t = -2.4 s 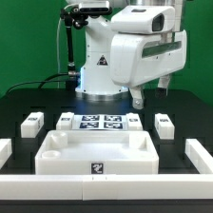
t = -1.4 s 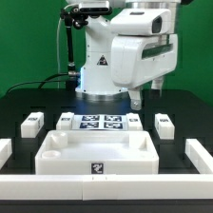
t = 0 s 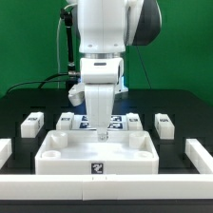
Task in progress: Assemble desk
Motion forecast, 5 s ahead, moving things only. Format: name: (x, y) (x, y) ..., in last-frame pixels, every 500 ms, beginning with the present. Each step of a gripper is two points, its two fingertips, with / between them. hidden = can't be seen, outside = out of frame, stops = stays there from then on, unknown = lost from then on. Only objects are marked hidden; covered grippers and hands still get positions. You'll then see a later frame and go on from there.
white square tabletop: (97, 154) (97, 154) (98, 154) (105, 157) (112, 159) (121, 161) (140, 163) stops
gripper: (102, 140)/(104, 129) (107, 148)/(109, 136) (108, 144)/(108, 140) (108, 142)/(108, 141) (108, 143)/(108, 142) (132, 149)/(132, 148) (145, 150)/(144, 149) (145, 153)/(143, 145) (146, 156)/(142, 143) (146, 157)/(142, 143) (156, 134)/(160, 122)

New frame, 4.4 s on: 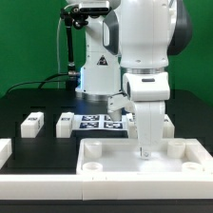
gripper: (146, 157)/(142, 143) (152, 139)/(153, 127) (159, 126)/(172, 117) (158, 126)/(187, 121) (158, 126)/(191, 123) (162, 121)/(194, 119) (159, 118)/(189, 116) (159, 123)/(188, 121) (155, 128)/(183, 126) (155, 130)/(184, 129) (163, 131)/(179, 131)

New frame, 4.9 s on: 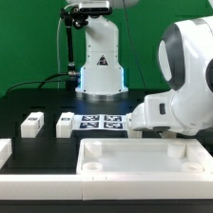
white table leg with tags: (166, 126) (168, 114) (171, 102) (175, 94) (177, 85) (176, 78) (177, 88) (183, 94) (185, 105) (188, 115) (197, 120)
gripper: (160, 131)/(182, 131) (165, 131)/(177, 131) (165, 125)/(178, 125) (171, 85)/(185, 84) (177, 91)/(192, 90) (173, 66)/(189, 65) (174, 80)/(190, 78) (169, 71)/(187, 70) (171, 77)/(189, 76) (182, 91)/(200, 90) (193, 100)/(210, 98)

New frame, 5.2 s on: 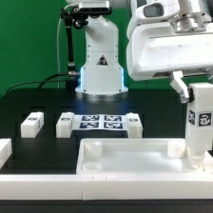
white table leg with tags: (201, 122) (197, 127) (196, 131) (195, 134) stops
gripper: (192, 101)/(210, 99) (190, 105)/(207, 103) (188, 111)/(206, 109) (187, 116)/(205, 114) (181, 117)/(211, 113) (176, 117)/outside (175, 114)/outside (178, 116)/outside (181, 118)/outside (188, 119)/(211, 114) (186, 118)/(207, 116)

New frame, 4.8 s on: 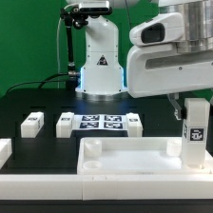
gripper: (187, 118)/(207, 116) (188, 118)/(208, 118) (191, 118)/(205, 120) (183, 118)/outside (181, 117)/outside (176, 127)/outside (185, 126)/(208, 122) (184, 124)/(203, 124) (186, 123)/(201, 126) (192, 123)/(200, 126) (193, 123)/(205, 129)

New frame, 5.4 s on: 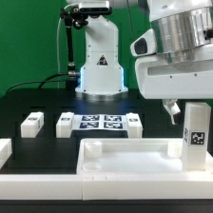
gripper: (183, 124)/outside (179, 121)/outside (188, 122)/(209, 121) (190, 121)/(207, 124) (197, 121)/(206, 125) (181, 122)/outside (173, 125)/outside (178, 125)/(208, 121) (185, 123)/(204, 123) (191, 121)/(204, 124) (196, 120)/(204, 125)

